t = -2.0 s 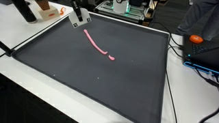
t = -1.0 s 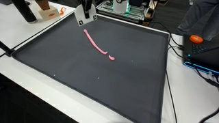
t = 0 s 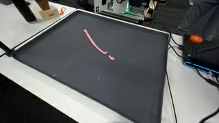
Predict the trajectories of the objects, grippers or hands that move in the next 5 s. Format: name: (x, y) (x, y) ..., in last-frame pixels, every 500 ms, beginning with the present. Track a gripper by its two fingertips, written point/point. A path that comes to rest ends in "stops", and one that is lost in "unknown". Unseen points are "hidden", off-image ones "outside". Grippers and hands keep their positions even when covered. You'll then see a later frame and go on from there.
white dough scraper: (103, 3) (101, 5) (99, 20) (96, 37) (96, 42) (95, 45) (95, 46) (94, 45) (94, 44) (94, 44) (93, 47)
gripper: (102, 4)/(103, 4) (102, 5)/(102, 5) (99, 28)/(99, 28) (96, 41)/(96, 41) (98, 43)/(98, 43) (96, 47)/(96, 47) (95, 48)/(95, 48) (94, 47)/(95, 47) (95, 46)/(96, 46) (96, 45)/(96, 45) (95, 48)/(95, 48)

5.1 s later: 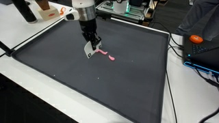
white dough scraper: (93, 48) (92, 49) (92, 48) (93, 47) (93, 45) (93, 38) (98, 32) (100, 31) (109, 33) (118, 37) (126, 40)
gripper: (94, 50)/(94, 50) (93, 50)/(93, 51) (93, 50)/(93, 50) (94, 49)/(94, 50) (95, 47)/(95, 47) (92, 41)/(92, 41) (100, 34)/(100, 34) (100, 34)/(101, 34) (109, 24)/(110, 25) (119, 27)/(119, 28) (123, 40)/(124, 41)

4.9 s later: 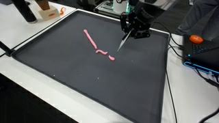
white dough scraper: (126, 39) (127, 45) (122, 47) (114, 46) (102, 42) (92, 37) (85, 32) (81, 26) (78, 21) (76, 19) (75, 18)
gripper: (123, 39)/(124, 39) (125, 46)/(125, 46) (121, 48)/(121, 48) (113, 46)/(114, 47) (103, 44)/(104, 44) (93, 38)/(94, 38) (86, 35)/(86, 36) (82, 29)/(82, 29) (79, 24)/(79, 25) (77, 23)/(77, 23) (76, 21)/(76, 22)

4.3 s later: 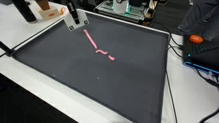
white dough scraper: (76, 20) (76, 19) (75, 17) (77, 17) (83, 18) (90, 19) (97, 19) (106, 20) (111, 26) (114, 31) (113, 32)
gripper: (77, 23)/(77, 23) (77, 22)/(77, 22) (76, 20)/(76, 20) (78, 19)/(78, 19) (84, 21)/(85, 21) (90, 22)/(90, 22) (98, 22)/(98, 22) (106, 23)/(107, 23) (112, 28)/(112, 29) (114, 33)/(114, 33) (113, 33)/(113, 34)

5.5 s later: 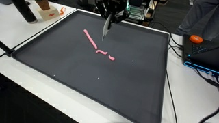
white dough scraper: (107, 26) (99, 14) (94, 7) (91, 1) (90, 2) (88, 12) (88, 27) (90, 34) (92, 37) (93, 39) (91, 41)
gripper: (107, 28)/(108, 28) (99, 17)/(100, 17) (93, 2)/(93, 2) outside outside (89, 15)/(90, 15) (88, 28)/(89, 28) (92, 36)/(92, 36) (93, 39)/(94, 39) (94, 40)/(94, 40) (92, 42)/(92, 43)

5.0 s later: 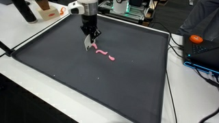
white dough scraper: (91, 41) (89, 42) (89, 41) (89, 41) (90, 39) (90, 38) (91, 38) (90, 39) (89, 38) (86, 34) (85, 24)
gripper: (92, 42)/(92, 43) (90, 42)/(90, 43) (90, 42)/(90, 42) (90, 42)/(90, 42) (91, 41)/(91, 41) (92, 39)/(92, 40) (92, 39)/(92, 40) (92, 40)/(92, 40) (89, 40)/(89, 40) (88, 37)/(88, 37) (87, 29)/(87, 29)

